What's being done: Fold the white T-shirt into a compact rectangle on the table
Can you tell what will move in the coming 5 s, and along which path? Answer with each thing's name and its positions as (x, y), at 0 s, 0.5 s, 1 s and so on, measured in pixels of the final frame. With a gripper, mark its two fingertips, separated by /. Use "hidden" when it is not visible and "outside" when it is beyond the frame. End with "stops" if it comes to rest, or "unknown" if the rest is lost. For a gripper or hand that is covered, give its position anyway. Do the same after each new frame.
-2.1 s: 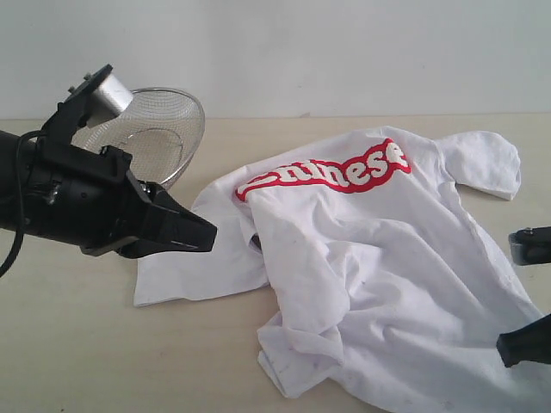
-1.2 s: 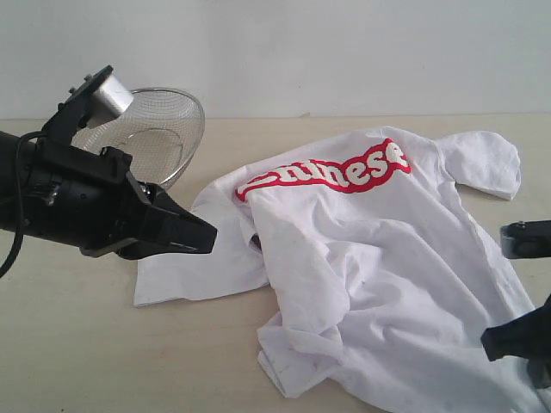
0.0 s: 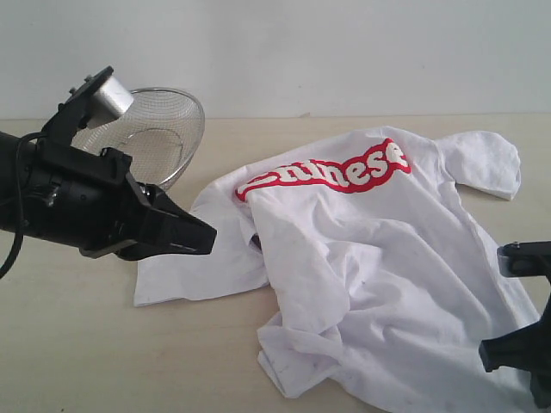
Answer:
white T-shirt with red lettering: (372, 268) (372, 268) (373, 269) (375, 269) (375, 269) (375, 269) (375, 269) (374, 270) (372, 272) (370, 274) (365, 282)
robot's left gripper: (211, 241)/(214, 242) (211, 242)/(214, 243) (210, 243)/(213, 244) (210, 244)/(212, 245) (202, 245)/(205, 246) (191, 256)/(194, 257) (191, 256)/(194, 257) (191, 256)/(194, 257) (191, 256)/(194, 257) (192, 244)/(195, 245) (190, 244)/(193, 245)
robot's right gripper: (538, 397)/outside outside outside outside outside (354, 338)/(392, 334) (335, 376)/(371, 365) (338, 386)/(374, 375) (358, 393)/(358, 393) outside outside

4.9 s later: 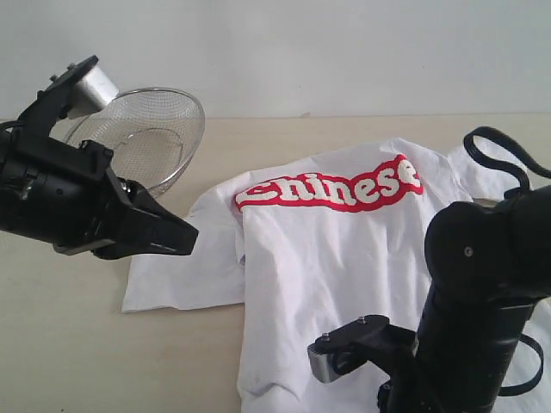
white T-shirt with red lettering: (365, 282) (365, 282) (365, 282) (365, 282) (365, 282) (365, 284) (363, 289) (362, 294) (357, 301) stops
robot's left gripper: (192, 242)/(195, 244) (177, 283)/(180, 285) (207, 269)/(209, 270) (211, 243)/(214, 244) (290, 180)/(292, 180) (294, 224)/(296, 224) (279, 256)/(282, 257) (274, 268)/(277, 269) (264, 291)/(267, 292) (258, 209)/(260, 209) (232, 215)/(234, 216)
robot's right gripper: outside (344, 382)/(345, 382) (454, 166)/(454, 166) (431, 166)/(431, 166) (417, 177)/(418, 177) (420, 185)/(420, 185) (427, 204)/(427, 204) (451, 262)/(451, 262) (486, 263)/(487, 263) (384, 141)/(413, 139) (386, 171)/(407, 159)

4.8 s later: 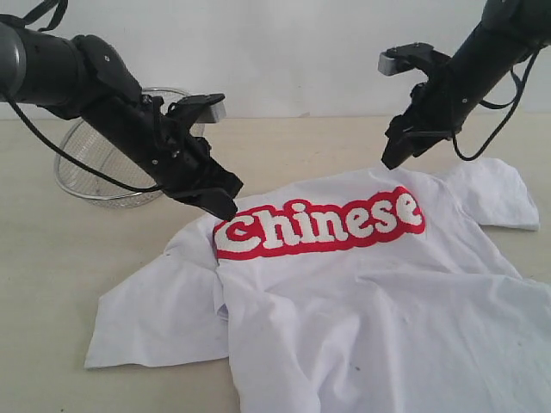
white T-shirt with red lettering: (356, 300) (356, 300) (356, 297) (358, 303) (361, 311) (362, 315) (362, 317) stops
robot's left gripper: (232, 215)/(234, 216) (232, 216)/(234, 217) (232, 218)/(234, 218) (231, 199)/(233, 200) (230, 207)/(233, 207) (282, 146)/(284, 147) (284, 239)/(286, 240) (243, 328)/(245, 329) (253, 281)/(255, 282) (255, 263)/(257, 264) (255, 259)/(257, 260)
robot's right gripper: (384, 163)/(407, 153) (381, 184)/(398, 172) (399, 174)/(399, 174) (450, 230)/(451, 230) (489, 349)/(502, 341) (484, 361)/(518, 343) (480, 359)/(515, 344) (411, 233)/(450, 229) (388, 230)/(424, 225) (405, 293)/(441, 287) (440, 350)/(469, 340)

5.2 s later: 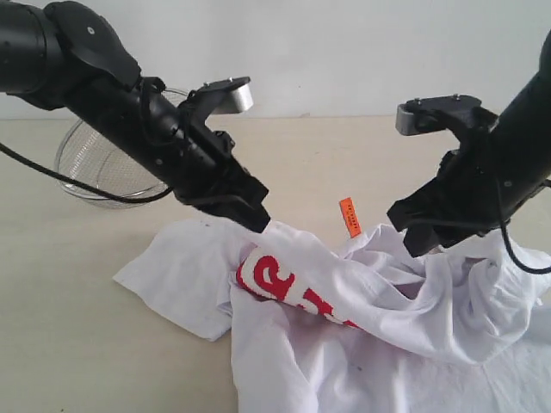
white T-shirt with red lettering: (365, 318) (365, 323) (370, 327) (370, 327) (370, 327) (370, 327) (372, 323) (373, 318) (375, 302) (377, 282) (375, 275)
robot's left gripper: (264, 226)/(267, 227) (277, 247)/(280, 248) (257, 322)/(259, 323) (250, 331)/(252, 332) (253, 328)/(255, 329) (253, 325)/(255, 326) (254, 323)/(256, 324) (258, 296)/(260, 297) (256, 220)/(258, 221) (251, 197)/(254, 199) (251, 206)/(254, 207)
robot's right gripper: (407, 250)/(436, 242) (425, 328)/(455, 320) (450, 370)/(483, 361) (421, 275)/(451, 266) (420, 279)/(448, 267) (434, 285)/(463, 273) (443, 302)/(448, 300) (427, 223)/(428, 223) (390, 148)/(391, 148) (373, 104)/(374, 104) (397, 95)/(397, 95)

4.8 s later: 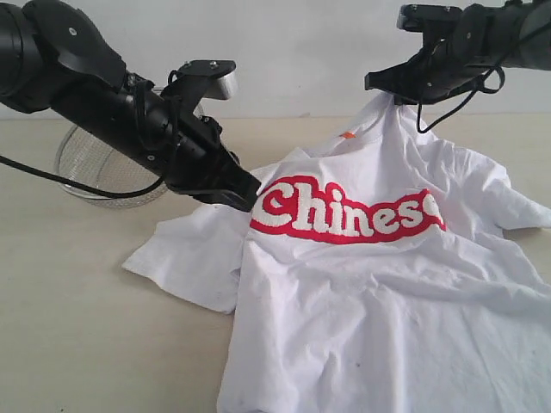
wire mesh basket: (130, 147) (130, 147) (130, 147) (130, 147) (130, 147) (130, 147) (130, 147) (130, 147) (130, 147) (130, 147) (107, 146)
robot's left gripper: (251, 203)/(254, 204) (250, 196)/(252, 197) (253, 130)/(255, 131) (282, 129)/(284, 130) (283, 147)/(284, 149) (277, 171)/(279, 172) (261, 171)/(263, 172) (250, 162)/(252, 162) (212, 234)/(213, 235) (198, 264)/(200, 265) (195, 250)/(197, 251)
robot's right gripper: (398, 100)/(399, 100) (400, 125)/(400, 125) (396, 114)/(397, 114) (384, 112)/(384, 112) (373, 106)/(373, 106) (378, 116)/(378, 116) (390, 93)/(390, 93) (341, 216)/(341, 216) (294, 325)/(294, 325) (289, 347)/(289, 347) (290, 340)/(290, 340)

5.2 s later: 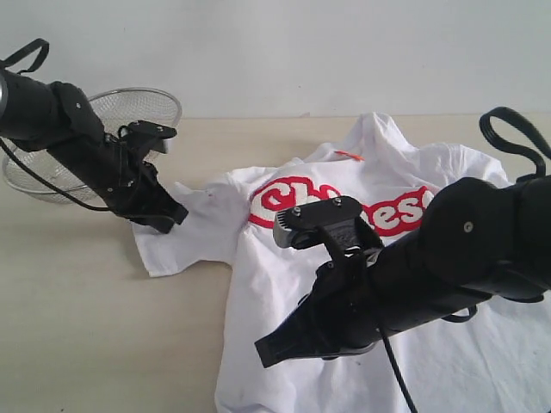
wire mesh basket: (92, 145) (84, 144) stops
robot's left gripper: (165, 226)/(167, 227) (184, 199)/(186, 199) (191, 151)/(193, 152) (217, 158)/(219, 159) (240, 183)/(242, 184) (233, 190)/(235, 191) (224, 180)/(226, 181) (218, 160)/(219, 161) (236, 116)/(238, 117) (246, 226)/(248, 227) (247, 393)/(249, 396)
robot's right gripper: (290, 339)/(290, 339) (290, 319)/(290, 319) (294, 324)/(294, 324) (295, 314)/(295, 314) (295, 316)/(295, 316) (294, 320)/(294, 320) (294, 319)/(295, 319) (292, 310)/(292, 310) (350, 249)/(350, 249) (358, 252)/(358, 252) (356, 269)/(356, 269)

